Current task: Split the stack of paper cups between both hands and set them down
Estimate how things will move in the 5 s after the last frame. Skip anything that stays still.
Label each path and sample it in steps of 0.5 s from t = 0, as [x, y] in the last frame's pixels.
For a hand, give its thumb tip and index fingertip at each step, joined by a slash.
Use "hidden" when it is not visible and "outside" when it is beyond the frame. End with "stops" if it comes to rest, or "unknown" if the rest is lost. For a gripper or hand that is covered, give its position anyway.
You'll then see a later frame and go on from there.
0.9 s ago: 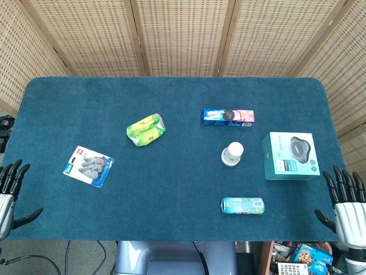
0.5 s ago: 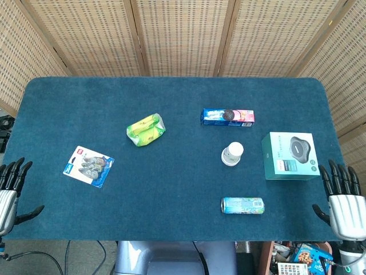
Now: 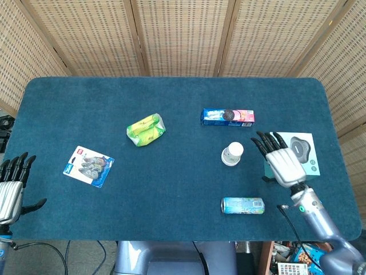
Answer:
stack of white paper cups: [232, 154] [232, 154] [232, 154] [229, 155] [213, 154] [196, 152] [190, 146] [192, 147] [194, 147] [196, 146] [198, 145]
single white paper cup: [232, 155] [232, 155] [231, 156] [228, 155] [211, 155] [193, 152] [187, 147] [189, 147] [191, 148] [193, 146] [195, 145]
left robot hand: [46, 199]/[35, 156] [42, 196]/[30, 154] [42, 196]/[29, 153] [43, 193]/[32, 151] [67, 171]/[63, 130] [107, 150]/[113, 114] [156, 149]/[166, 127] [168, 148]/[173, 132] [175, 144]/[178, 133] [177, 142]/[180, 134] [179, 142]/[182, 135]
right robot hand: [262, 178]/[251, 138] [240, 166]/[229, 131] [235, 163]/[230, 138] [230, 161]/[228, 143] [216, 157]/[218, 141] [203, 152]/[205, 138] [197, 146]/[200, 132] [199, 146]/[202, 133] [201, 148]/[203, 134] [204, 147]/[206, 133] [206, 146]/[208, 132]

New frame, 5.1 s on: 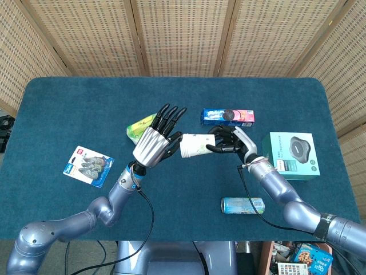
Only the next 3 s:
stack of white paper cups: [198, 145] [209, 140] [223, 141] [231, 153] [238, 160] [237, 165] [237, 165]
single white paper cup: [196, 145] [184, 145] [154, 139] [131, 151] [123, 158] stops
left robot hand: [180, 142]/[182, 135] [170, 142]/[173, 133] [141, 135]/[142, 127] [122, 145]/[129, 132] [117, 152]/[130, 132] [101, 148]/[109, 115] [49, 180]/[33, 136]
right robot hand: [206, 146]/[208, 132] [216, 142]/[218, 128] [228, 143]/[232, 129] [236, 160]/[234, 138] [249, 173]/[236, 139] [261, 176]/[252, 137] [297, 191]/[298, 154]

